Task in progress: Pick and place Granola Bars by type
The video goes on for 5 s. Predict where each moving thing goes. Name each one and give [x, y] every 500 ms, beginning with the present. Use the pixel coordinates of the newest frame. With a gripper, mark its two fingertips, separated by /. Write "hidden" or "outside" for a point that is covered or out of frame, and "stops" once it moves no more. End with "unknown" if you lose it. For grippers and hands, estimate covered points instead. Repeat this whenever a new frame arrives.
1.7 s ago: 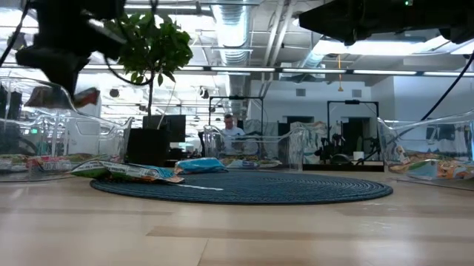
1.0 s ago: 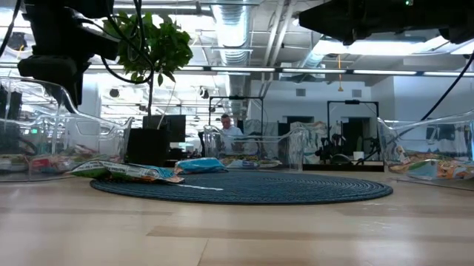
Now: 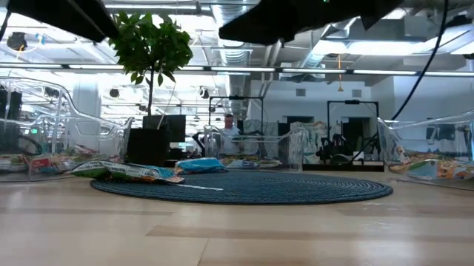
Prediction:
green and white snack packet: [124, 171] [124, 171] [124, 171] [124, 171] [144, 160] [209, 138] [267, 137] [274, 153] [281, 170] [288, 174] [295, 175]
robot's left gripper: [121, 39]/[105, 41] [148, 123]/[127, 125] [136, 166]/[114, 170] [127, 168]/[111, 170] [126, 169]/[122, 170] [223, 124]/[223, 124] [277, 114]/[277, 114] [275, 115]/[271, 119] [197, 92]/[182, 94] [149, 70]/[132, 68] [136, 76]/[115, 75]
robot's right gripper: [221, 33]/[220, 35] [243, 61]/[243, 61] [249, 63]/[249, 63] [249, 64]/[250, 64] [250, 66]/[251, 66] [261, 76]/[263, 73] [266, 79]/[269, 76] [267, 79]/[270, 76] [274, 85]/[271, 87] [295, 69]/[287, 78] [266, 125]/[255, 137]

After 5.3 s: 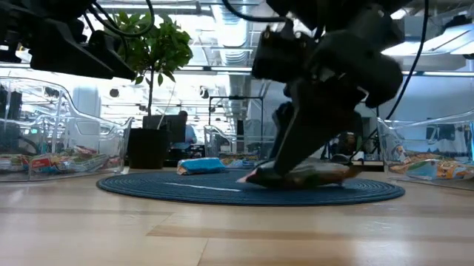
green and white snack packet: [299, 175] [296, 161] [293, 147] [375, 82] [446, 81] [441, 134] [438, 155] stops
robot's left gripper: [136, 75]/[115, 75] [136, 76]/[116, 76] [135, 76]/[115, 77] [134, 80]/[112, 80] [132, 81]/[110, 81] [132, 80]/[110, 80] [132, 80]/[110, 80] [133, 89]/[117, 93] [132, 90]/[116, 92] [130, 91]/[111, 93] [130, 91]/[111, 93]
robot's right gripper: [277, 168]/[267, 171] [279, 173]/[276, 172] [266, 146]/[265, 145] [332, 86]/[334, 86] [403, 86]/[406, 84] [433, 110]/[439, 105] [368, 89]/[374, 84] [242, 71]/[242, 69] [203, 138]/[202, 131] [191, 145]/[190, 140] [201, 159]/[200, 154]

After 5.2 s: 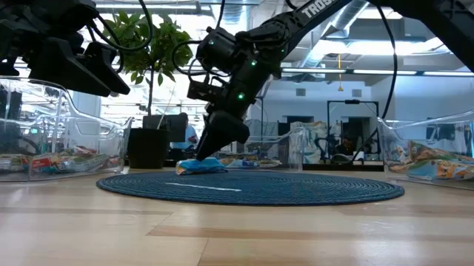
blue snack bar packet: [201, 166] [204, 165] [204, 156] [218, 130] [263, 104] [305, 73] [352, 63] [443, 103] [446, 154] [453, 162] [452, 167]
round blue woven placemat: [250, 188] [241, 186] stops
robot's left gripper: [130, 91]/[111, 93] [130, 91]/[111, 93] [129, 91]/[110, 93] [128, 91]/[107, 94] [132, 84]/[108, 92] [143, 62]/[121, 75] [153, 69]/[137, 83] [153, 71]/[138, 83] [154, 69]/[139, 81] [156, 55]/[138, 65] [171, 11]/[171, 11]
robot's right gripper: [199, 157]/[198, 152] [205, 170]/[204, 166] [205, 161]/[205, 160] [213, 130]/[213, 130] [254, 105]/[254, 105] [291, 77]/[292, 77] [336, 54]/[336, 54] [432, 100]/[432, 100] [446, 107]/[455, 105] [384, 72]/[391, 69] [367, 25]/[374, 23]

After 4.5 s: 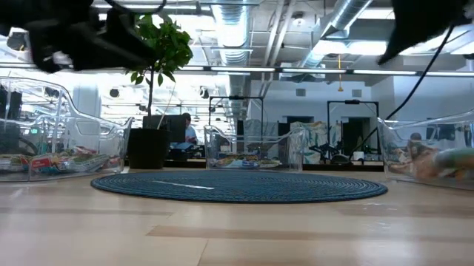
blue snack bar packet: [453, 162] [452, 167] [452, 171] stops
robot's left gripper: [156, 55]/[138, 65] [171, 11]/[171, 11] [168, 12]/[166, 6] [184, 23]/[178, 17] [193, 37]/[183, 29] [168, 20]/[156, 9] [162, 34]/[150, 25] [136, 24]/[121, 14] [120, 20]/[102, 9] [121, 43]/[103, 35] [131, 57]/[119, 47]
robot's right gripper: [384, 72]/[391, 69] [367, 25]/[374, 23] [387, 15]/[392, 24] outside/[374, 3] [314, 3]/[310, 10] [362, 1]/[354, 8] [365, 20]/[358, 28] [379, 20]/[369, 28] [371, 44]/[365, 50] [369, 63]/[362, 68] [369, 64]/[362, 70]

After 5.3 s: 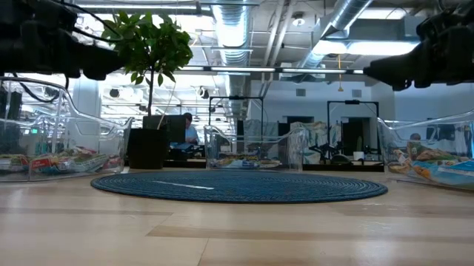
robot's left gripper: [131, 60]/[119, 54] [132, 71]/[125, 69] [134, 77]/[126, 75] stops
robot's right gripper: [369, 66]/[362, 71] [369, 69]/[362, 74] [369, 69]/[363, 75] [370, 76]/[362, 81] [385, 64]/[371, 70] [388, 58]/[373, 65] stops

